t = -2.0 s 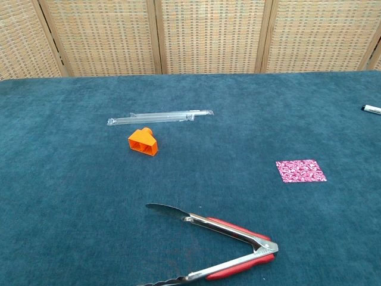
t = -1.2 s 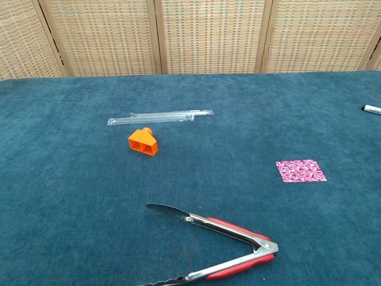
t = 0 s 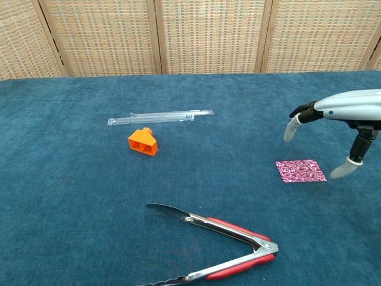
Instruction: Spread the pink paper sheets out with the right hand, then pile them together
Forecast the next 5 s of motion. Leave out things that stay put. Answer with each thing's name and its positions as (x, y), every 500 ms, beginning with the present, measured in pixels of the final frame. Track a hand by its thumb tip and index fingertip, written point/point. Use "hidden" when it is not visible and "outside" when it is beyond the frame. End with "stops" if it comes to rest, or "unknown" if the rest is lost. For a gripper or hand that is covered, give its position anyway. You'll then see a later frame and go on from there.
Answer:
pink patterned paper sheet: (301, 171) (301, 171) (301, 171) (302, 169) (303, 164) (304, 162) (303, 162) (301, 159) (296, 150) stops
five-fingered robot hand: (332, 176)/(287, 140) (343, 201)/(296, 168) (348, 203)/(300, 171) (351, 200)/(303, 169) (350, 188)/(304, 160) (350, 184)/(305, 155) (360, 192)/(313, 161) (357, 192)/(312, 163) (346, 178)/(304, 151) (342, 176)/(300, 148) (346, 182)/(303, 154)

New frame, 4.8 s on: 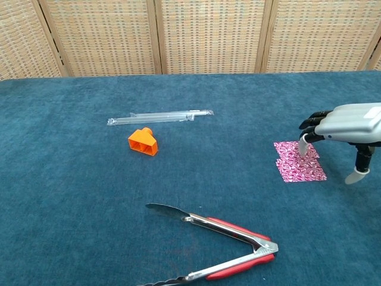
pink patterned paper sheet: (301, 168) (301, 168) (301, 168) (301, 168) (305, 167) (313, 166) (335, 163) (341, 162) (345, 161) (351, 159) (352, 158)
five-fingered robot hand: (346, 182)/(302, 154) (345, 180)/(303, 155) (341, 176)/(299, 150) (347, 191)/(300, 162) (355, 202)/(305, 172) (365, 203)/(315, 173) (380, 199)/(340, 170) (380, 193)/(340, 164) (380, 191)/(341, 163) (380, 184)/(345, 156) (358, 158)/(329, 131)

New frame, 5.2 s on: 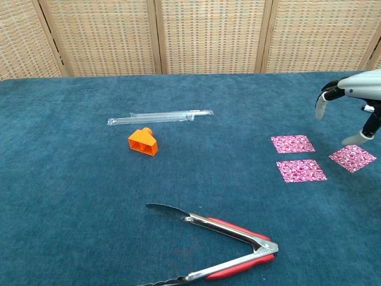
five-fingered robot hand: (343, 143)/(319, 118) (316, 139)/(299, 116) (310, 147)/(294, 125) (310, 150)/(293, 128) (307, 146)/(293, 125) (305, 149)/(293, 128) (307, 152)/(295, 132) (307, 154)/(295, 134) stops

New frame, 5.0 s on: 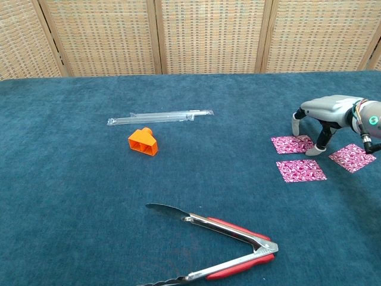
pink patterned paper sheet: (293, 144) (293, 136) (311, 148) (336, 145) (355, 146) (355, 153) stops
five-fingered robot hand: (306, 154)/(296, 135) (307, 146)/(296, 127) (329, 155)/(311, 136) (355, 152)/(335, 133) (374, 153)/(354, 135) (378, 156)/(353, 136) (373, 159)/(343, 135) (356, 161)/(326, 134) (329, 173)/(300, 143) (314, 177)/(288, 147) (315, 181)/(289, 150)

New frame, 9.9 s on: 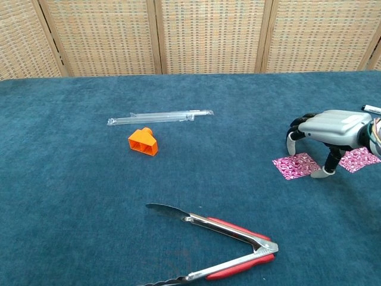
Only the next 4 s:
pink patterned paper sheet: (296, 166) (298, 164) (314, 145) (347, 141) (360, 148) (356, 155) stops
five-fingered robot hand: (311, 176)/(292, 154) (313, 173)/(293, 152) (329, 155)/(309, 134) (362, 151)/(341, 130) (374, 156)/(355, 137) (375, 157)/(351, 134) (373, 137)/(349, 107) (380, 107)/(376, 78) outside

